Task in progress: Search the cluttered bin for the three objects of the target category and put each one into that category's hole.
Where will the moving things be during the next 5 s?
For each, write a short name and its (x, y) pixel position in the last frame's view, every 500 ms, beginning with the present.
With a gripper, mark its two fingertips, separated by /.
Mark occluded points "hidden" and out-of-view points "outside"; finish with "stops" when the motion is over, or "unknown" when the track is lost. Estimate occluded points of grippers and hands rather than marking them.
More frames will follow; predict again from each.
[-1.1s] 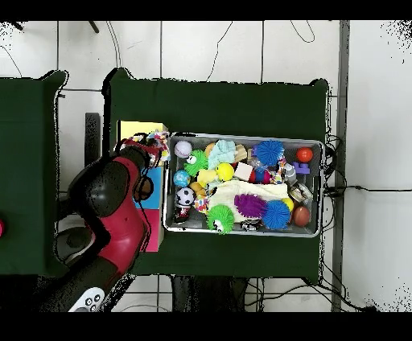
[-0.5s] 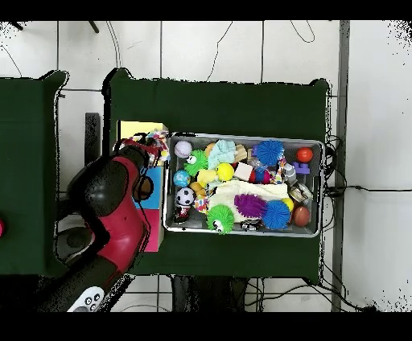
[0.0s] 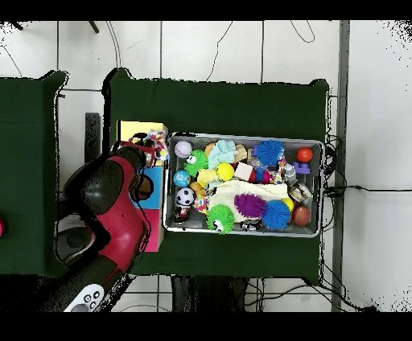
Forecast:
multicolored polka-dot cloth: (154, 145) (153, 145) (152, 143) (149, 140) (147, 139) stops
gripper: (148, 138)/(148, 138) (148, 137)/(148, 137) (148, 136)/(148, 136) (146, 134)/(146, 134) (143, 133)/(143, 133) stops

